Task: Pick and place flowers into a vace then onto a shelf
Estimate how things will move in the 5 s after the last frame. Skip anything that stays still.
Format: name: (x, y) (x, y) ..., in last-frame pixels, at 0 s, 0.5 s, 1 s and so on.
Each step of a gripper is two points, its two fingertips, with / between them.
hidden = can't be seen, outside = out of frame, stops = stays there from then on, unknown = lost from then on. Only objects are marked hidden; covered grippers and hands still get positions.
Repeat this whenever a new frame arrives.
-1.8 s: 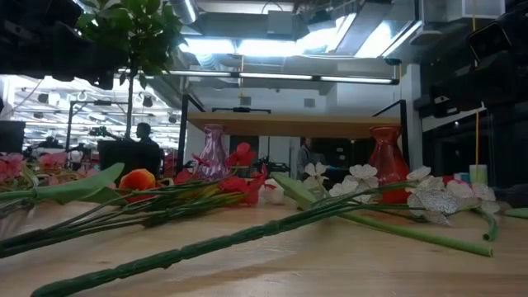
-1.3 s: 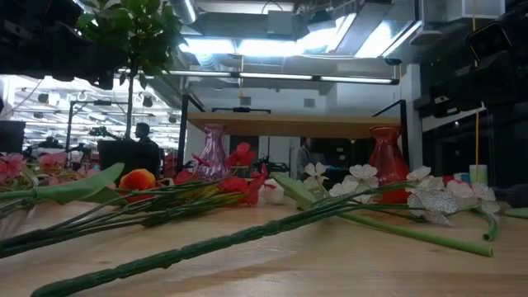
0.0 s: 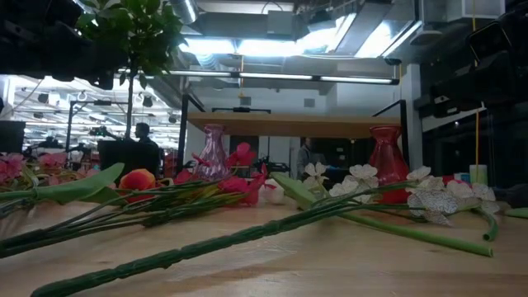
robot's left gripper: (126, 58)/(126, 58) (126, 58)/(126, 58) (126, 58)/(126, 58) (126, 58)/(126, 58) (126, 58)/(126, 58) (131, 61)/(131, 61) (132, 64)/(132, 64) (145, 67)/(145, 67) (157, 66)/(156, 66) (155, 52)/(155, 52) (158, 54)/(157, 53)
robot's right gripper: (443, 77)/(442, 77) (443, 77)/(442, 77) (443, 77)/(442, 77) (443, 77)/(442, 77) (443, 76)/(441, 77) (426, 72)/(425, 73) (418, 59)/(418, 59) (398, 40)/(398, 40) (404, 15)/(404, 15) outside outside

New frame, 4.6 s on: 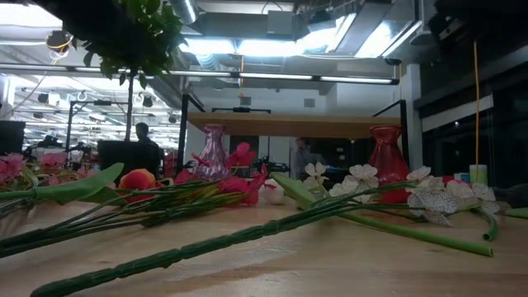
white flower bunch with green stem: (338, 209) (338, 209) (338, 209) (338, 209) (338, 209) (338, 209) (338, 209) (338, 209) (342, 208) (349, 208) (358, 183)
robot's left gripper: (153, 51)/(153, 50) (158, 54)/(158, 54) (158, 54)/(158, 54) (158, 55)/(158, 54) (158, 56)/(157, 55) (157, 57)/(156, 57) (157, 57)/(157, 57) (157, 57)/(156, 57) (156, 60)/(155, 59) stops
robot's right gripper: outside outside outside outside (349, 17)/(343, 21) (342, 78)/(312, 80) (349, 162)/(316, 152) (342, 193)/(307, 176) (340, 226)/(308, 205) (345, 226)/(318, 208) (328, 182)/(327, 181)

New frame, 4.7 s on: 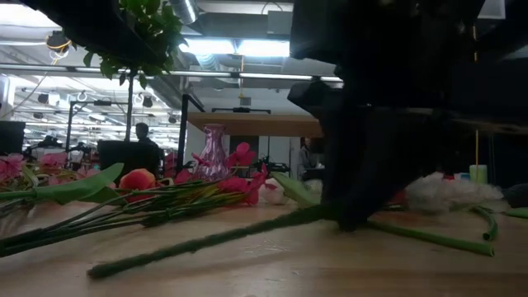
white flower bunch with green stem: (351, 208) (362, 170) (359, 116) (354, 60) (351, 13) (351, 18) (351, 20) (351, 20) (351, 20) (353, 19) (356, 19)
robot's left gripper: (155, 61)/(154, 61) (155, 61)/(154, 61) (156, 60)/(155, 60) (158, 57)/(156, 55) (177, 27)/(173, 21) (192, 0)/outside (242, 12)/outside (270, 19)/outside (273, 26)/outside (265, 29)/(265, 13) (258, 34)/(258, 33)
robot's right gripper: (341, 217)/(328, 209) (334, 172)/(334, 171) (325, 79)/(325, 79) outside (314, 0)/(314, 0) (306, 13)/(306, 13) (299, 19)/(299, 19) (297, 18)/(297, 18) stops

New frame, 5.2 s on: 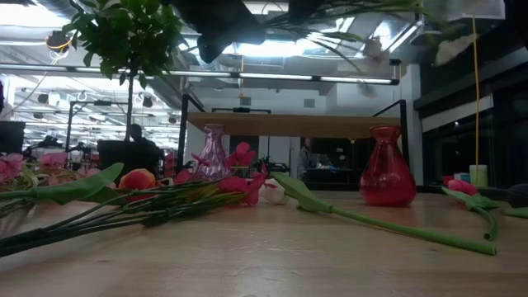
white flower bunch with green stem: (356, 20) (358, 32) (337, 18) (313, 1) (305, 0) hidden hidden hidden hidden hidden hidden
robot's left gripper: (260, 40)/(260, 39) (263, 51)/(263, 50) (253, 28)/(253, 27) (240, 3)/(240, 3) outside outside outside outside outside outside outside
robot's right gripper: (297, 16)/(292, 16) (298, 0)/(286, 1) outside outside outside outside outside outside outside outside outside

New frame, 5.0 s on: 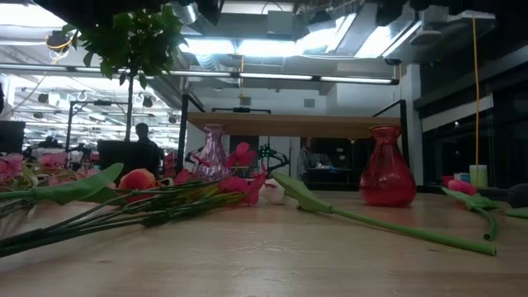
white flower bunch with green stem: hidden hidden (224, 2) (224, 4) (235, 4) (250, 4) (297, 2) (357, 4) (377, 16) (384, 34) (381, 50)
robot's left gripper: outside outside outside outside outside outside outside (158, 10)/(158, 10) stops
robot's right gripper: outside outside outside outside outside outside outside outside (371, 27)/(371, 28) (379, 54)/(379, 54) (370, 80)/(371, 81)

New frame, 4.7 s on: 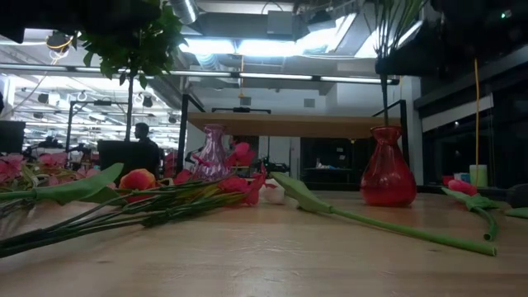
white flower bunch with green stem: (385, 40) (378, 58) (377, 67) (376, 73) (378, 72) (387, 71) (385, 72) (369, 76) (372, 74) (377, 72) (372, 73)
robot's left gripper: (159, 12)/(159, 12) (159, 15)/(158, 14) (159, 15)/(158, 14) (159, 15)/(158, 14) (158, 20)/(157, 20) stops
robot's right gripper: (376, 60)/(377, 60) (370, 81)/(370, 81) (370, 84)/(373, 89) (369, 84)/(374, 90) (373, 68)/(376, 76) (392, 80)/(391, 86) (410, 85)/(404, 91) (417, 74)/(410, 80) (430, 58)/(426, 67) (466, 42)/(466, 43) (483, 75)/(483, 75)

